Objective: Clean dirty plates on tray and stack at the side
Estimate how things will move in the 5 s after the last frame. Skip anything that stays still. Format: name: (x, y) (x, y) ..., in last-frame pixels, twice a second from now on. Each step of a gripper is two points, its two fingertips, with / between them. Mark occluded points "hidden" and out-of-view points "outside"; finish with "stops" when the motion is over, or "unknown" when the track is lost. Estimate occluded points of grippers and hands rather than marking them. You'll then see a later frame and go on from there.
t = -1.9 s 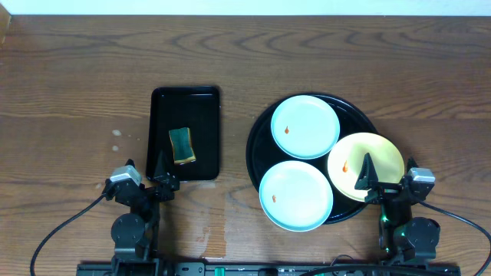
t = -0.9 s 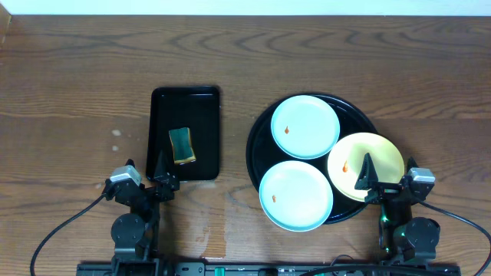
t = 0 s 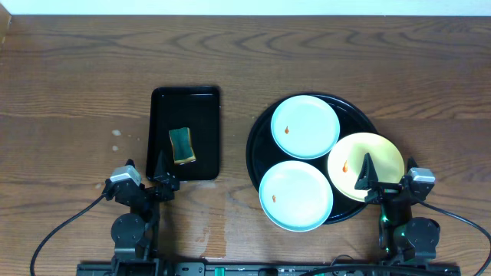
robot's left gripper: (132, 161)/(162, 154) (132, 161)/(162, 154) (132, 161)/(162, 154) (132, 161)/(162, 154) (132, 161)/(162, 154) (132, 161)/(162, 154) (147, 158)/(177, 156) (141, 147)/(173, 143) (149, 138)/(181, 128) (162, 147)/(186, 140) (174, 139)/(184, 138)
robot's right gripper: (369, 155)/(408, 159) (369, 155)/(408, 159) (369, 155)/(408, 159) (369, 155)/(408, 159) (369, 155)/(408, 159) (369, 155)/(408, 159) (358, 157)/(395, 157) (354, 143)/(393, 137) (338, 127)/(372, 127) (335, 128)/(368, 129) (335, 129)/(368, 130)

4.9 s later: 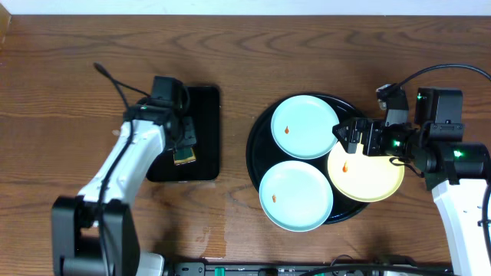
green and yellow sponge: (182, 146) (183, 146) (182, 146) (181, 146) (184, 146) (185, 143) (186, 143) (186, 145) (200, 127) (239, 109) (276, 107)
robot's left gripper: (174, 140)/(187, 138) (180, 146)/(182, 145) (170, 128)/(181, 126) (176, 143)/(189, 142) (185, 149)/(187, 148) (184, 140)/(186, 140) (185, 141)/(187, 140) (186, 145)/(187, 145) (190, 117)/(192, 117) (237, 106)/(239, 107) (281, 102)/(283, 102)
robot's right gripper: (335, 128)/(368, 130) (335, 129)/(367, 131) (335, 129)/(367, 131) (335, 130)/(367, 131) (335, 129)/(367, 131) (337, 129)/(370, 131) (337, 130)/(371, 132) (341, 127)/(376, 129) (346, 112)/(355, 114) (330, 122)/(341, 122) (330, 121)/(334, 121)

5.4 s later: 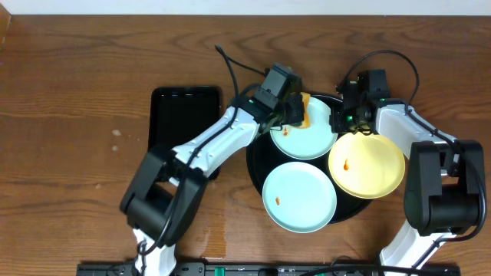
green and yellow sponge: (299, 110) (292, 120) (285, 129) (278, 122) (231, 111) (192, 125) (177, 143) (177, 143) (177, 143) (180, 139) (184, 141)
light blue plate: (304, 127) (302, 129) (301, 130) (301, 130) (310, 127) (320, 120) (325, 110) (329, 105) stops
light blue plate: (299, 197) (300, 197) (300, 198) (297, 197) (288, 192) (283, 189) stops
yellow plate: (367, 164) (367, 164) (367, 165) (366, 167) (362, 177) (360, 181) stops
robot's left gripper: (298, 110)/(300, 110) (296, 130)/(298, 130) (276, 129)/(277, 129) (269, 121)/(271, 121) (241, 110)/(243, 110) (175, 126)/(177, 126) (171, 140)/(173, 139) (171, 140)/(173, 139) (172, 140)/(174, 140) (174, 139)/(175, 138) (183, 143)/(185, 143)
robot's right gripper: (331, 122)/(333, 122) (330, 124)/(332, 124) (330, 126)/(330, 126) (331, 126)/(331, 126) (341, 130)/(341, 130) (356, 112)/(356, 112) (352, 100)/(352, 100) (353, 97)/(353, 97) stops

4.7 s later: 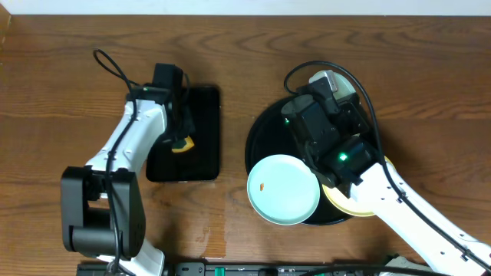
green and yellow sponge: (181, 136) (186, 143) (188, 147) (189, 149) (189, 149) (189, 149) (187, 146) (185, 141) (185, 146) (184, 146) (183, 142)
light blue plate: (331, 104) (331, 104) (331, 104) (332, 105) (374, 108) (428, 132) (446, 148) stops
robot's left gripper: (177, 134)/(179, 134) (184, 144)/(186, 144) (185, 144)/(189, 143) (186, 149)/(191, 148) (186, 149)/(191, 148) (187, 149)/(191, 148) (187, 149)/(191, 148) (186, 148)/(188, 147) (183, 146)/(185, 146) (181, 145)/(182, 145) (180, 141)/(181, 141)
robot's right gripper: (355, 97)/(355, 97) (355, 97)/(355, 97) (355, 97)/(355, 97) (355, 98)/(355, 98) (405, 104)/(405, 104) (486, 151)/(486, 151) (469, 137)/(478, 151) (409, 116)/(425, 128) (350, 148)/(371, 151) (312, 174)/(325, 172) (311, 173)/(311, 173)

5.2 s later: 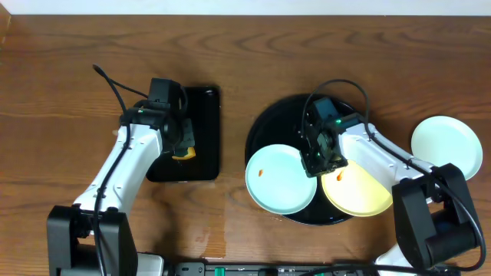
green and yellow sponge: (183, 143) (183, 143) (183, 143) (183, 143) (183, 143) (183, 143) (185, 141) (187, 140) (186, 146) (209, 130) (252, 124)
light blue plate: (281, 179) (289, 156) (290, 153) (290, 150) (291, 139) stops
robot's left gripper: (180, 141)/(181, 141) (180, 141)/(181, 141) (180, 142)/(181, 142) (180, 142)/(181, 142) (180, 142)/(181, 142) (179, 143)/(181, 142) (180, 141)/(181, 141) (185, 145)/(187, 145) (185, 148)/(186, 147) (194, 119)/(196, 118) (258, 112)/(259, 113)
robot's right gripper: (313, 168)/(313, 168) (321, 122)/(322, 121) (319, 147)/(330, 145) (322, 145)/(322, 145) (324, 128)/(324, 128) (322, 139)/(333, 137) (318, 130)/(330, 131) (320, 118)/(339, 117) (318, 130)/(335, 128) (318, 139)/(323, 139) (322, 137)/(322, 137)

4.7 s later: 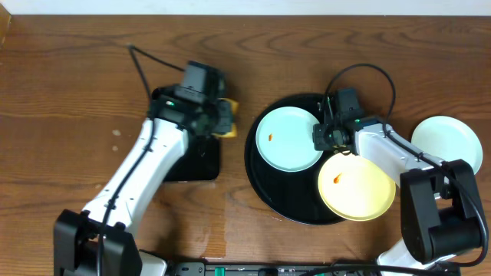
green and yellow sponge: (226, 118) (270, 128) (286, 134) (278, 134) (273, 126) (263, 126) (229, 122) (196, 117) (179, 136) (179, 140) (179, 140)
light blue plate: (289, 139) (290, 139) (291, 139) (291, 139) (290, 140) (301, 139) (304, 138) (307, 137) (308, 136) (307, 137) (315, 129)
robot's left gripper: (221, 117)/(222, 117) (278, 122)/(280, 122) (286, 135)/(287, 135) (268, 131)/(269, 131) (259, 125)/(260, 125) (260, 125)/(261, 126) (262, 130)/(265, 131) (199, 112)/(201, 112) (169, 134)/(177, 133) (160, 134)/(189, 132) (160, 134)/(189, 132)
robot's right gripper: (321, 138)/(323, 138) (322, 137)/(322, 137) (322, 137)/(322, 137) (322, 138)/(322, 138) (324, 138)/(324, 138) (341, 136)/(341, 136) (354, 122)/(356, 121) (355, 128)/(360, 128) (337, 134)/(347, 133) (340, 138)/(340, 138) (347, 130)/(347, 130)

